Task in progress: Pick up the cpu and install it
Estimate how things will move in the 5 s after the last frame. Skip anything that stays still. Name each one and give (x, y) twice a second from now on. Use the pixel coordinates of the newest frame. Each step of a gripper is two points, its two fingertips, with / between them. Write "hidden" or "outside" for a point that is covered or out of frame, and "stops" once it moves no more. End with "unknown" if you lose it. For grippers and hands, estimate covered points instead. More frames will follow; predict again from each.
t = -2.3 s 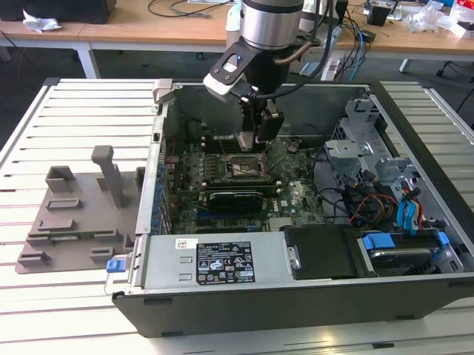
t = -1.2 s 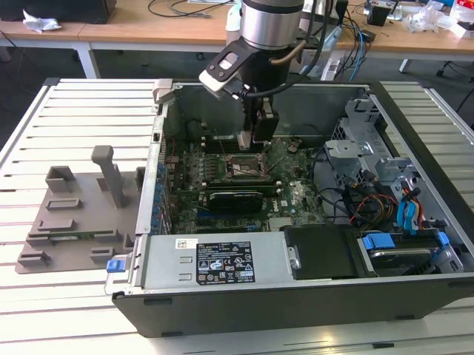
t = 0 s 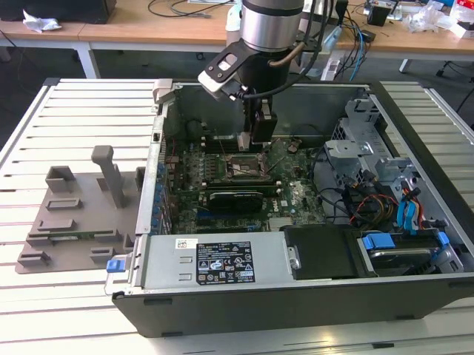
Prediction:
square silver CPU: (250, 141) (250, 142) (250, 142) (250, 143) (249, 144) (249, 145) (249, 146) (249, 147) (248, 149) stops
gripper: (254, 151)/(250, 134) (254, 152)/(249, 135) (254, 152)/(249, 135) (254, 152)/(249, 135) (253, 154)/(249, 137) (253, 155)/(249, 138) (253, 156)/(249, 140) (253, 157)/(249, 140) (253, 159)/(249, 142) stops

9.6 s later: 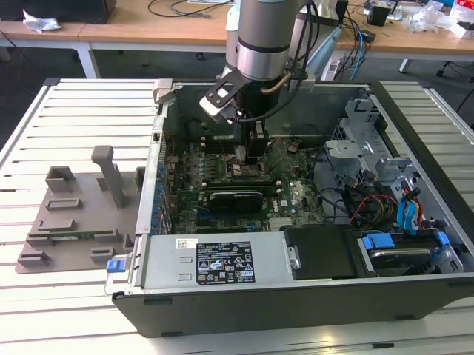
square silver CPU: (246, 154) (246, 155) (246, 156) (246, 156) (245, 157) (245, 158) (245, 159) (245, 161) stops
gripper: (249, 163)/(246, 147) (249, 164)/(246, 149) (249, 166)/(246, 150) (248, 166)/(246, 150) (248, 167)/(246, 151) (248, 167)/(245, 152) (248, 168)/(245, 152) (247, 171)/(245, 156) (247, 174)/(244, 158) stops

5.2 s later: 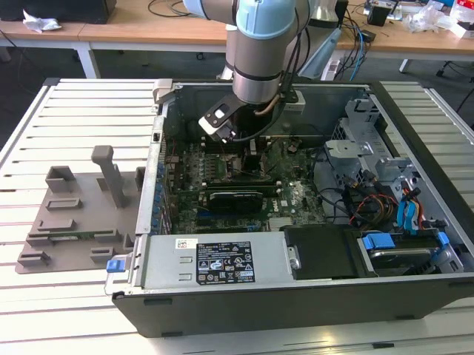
gripper: (245, 175)/(243, 160) (245, 175)/(243, 160) (246, 177)/(243, 159) (246, 175)/(243, 158) (245, 164)/(244, 154) (245, 149)/(245, 149) (246, 145)/(246, 145) (247, 137)/(247, 137) (247, 132)/(247, 132) (248, 126)/(248, 125) (249, 119)/(249, 119)

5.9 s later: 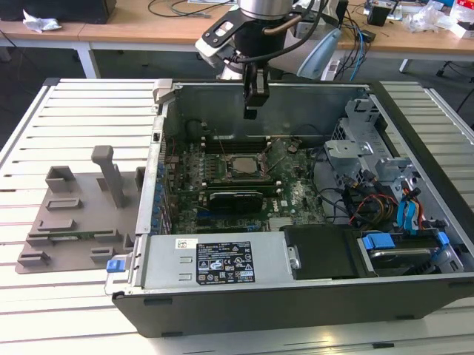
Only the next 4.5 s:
gripper: (249, 118)/(249, 118) (249, 118)/(249, 118) (254, 118)/(254, 118) (263, 118)/(263, 118) (269, 119)/(269, 118) (276, 119)/(276, 118) (283, 121)/(283, 121) (286, 126)/(286, 126) (289, 130)/(289, 130) (291, 136)/(291, 136)

